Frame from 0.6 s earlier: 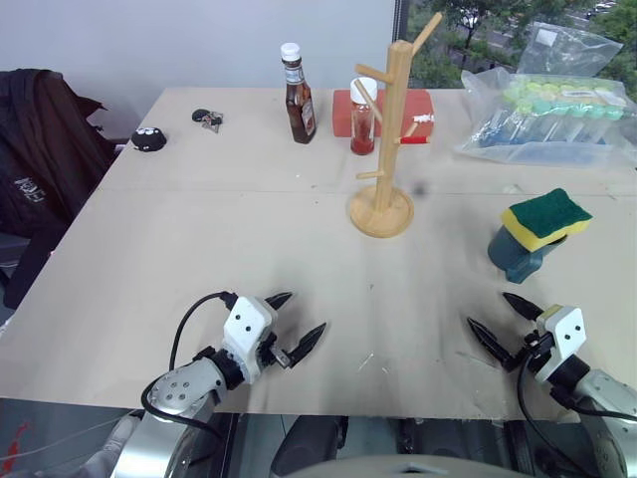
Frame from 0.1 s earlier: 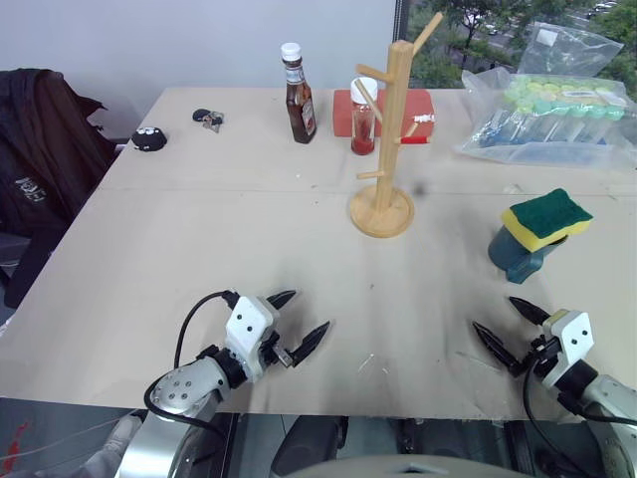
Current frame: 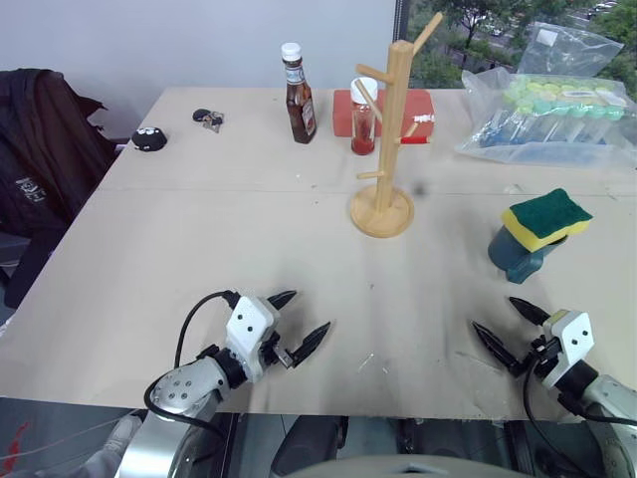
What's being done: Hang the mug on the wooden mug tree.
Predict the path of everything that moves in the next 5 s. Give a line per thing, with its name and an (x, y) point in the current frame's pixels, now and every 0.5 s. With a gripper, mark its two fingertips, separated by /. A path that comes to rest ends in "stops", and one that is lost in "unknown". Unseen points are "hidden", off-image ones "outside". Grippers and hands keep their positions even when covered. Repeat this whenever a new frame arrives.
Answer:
green and yellow sponge: (546, 218) (546, 218) (548, 219) (551, 220) (550, 216) (585, 224) (633, 252) (633, 288) (633, 303) stops
left gripper: (297, 291)/(330, 322) (330, 262)/(361, 301) (359, 239)/(388, 286) (369, 233)/(398, 286) (377, 216)/(407, 275) (386, 222)/(409, 285) (394, 237)/(409, 301) (395, 239)/(410, 298) stops
right gripper: (472, 321)/(508, 297) (507, 271)/(556, 240) (528, 229)/(586, 193) (502, 223)/(551, 191) (515, 225)/(543, 206) (568, 227)/(574, 220) (606, 255)/(620, 245) (547, 291)/(584, 277) (503, 297)/(545, 285) (511, 282)/(544, 274) (518, 267)/(544, 262)

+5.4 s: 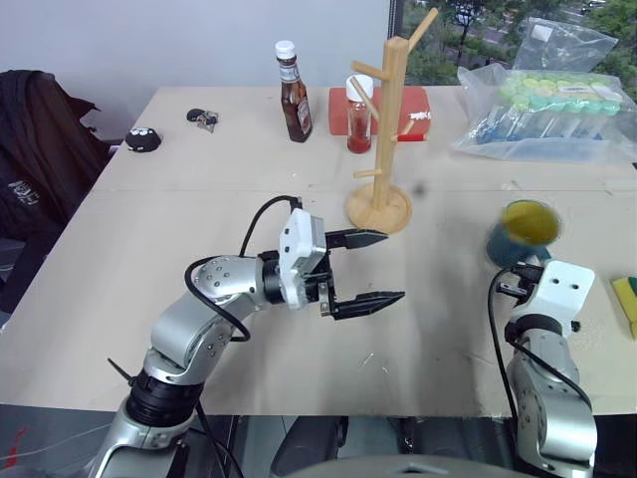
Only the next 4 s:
teal mug with yellow interior: (524, 235) (508, 249) (494, 214) (461, 160) (435, 165) (422, 166) (411, 169) (400, 172) (398, 173)
left gripper: (388, 235)/(405, 294) (386, 236)/(403, 294) (364, 209)/(398, 256) (323, 188)/(372, 228) (320, 208)/(369, 248) (326, 192)/(376, 232) (323, 184)/(374, 220) (319, 176)/(371, 208) (317, 176)/(369, 206)
right gripper: (533, 257)/(543, 256) (536, 256)/(545, 253) (524, 200)/(529, 194) (483, 123)/(484, 117) (449, 129)/(451, 122) (434, 129)/(436, 122) (428, 138)/(436, 112) (422, 147)/(437, 102) (433, 141)/(456, 91)

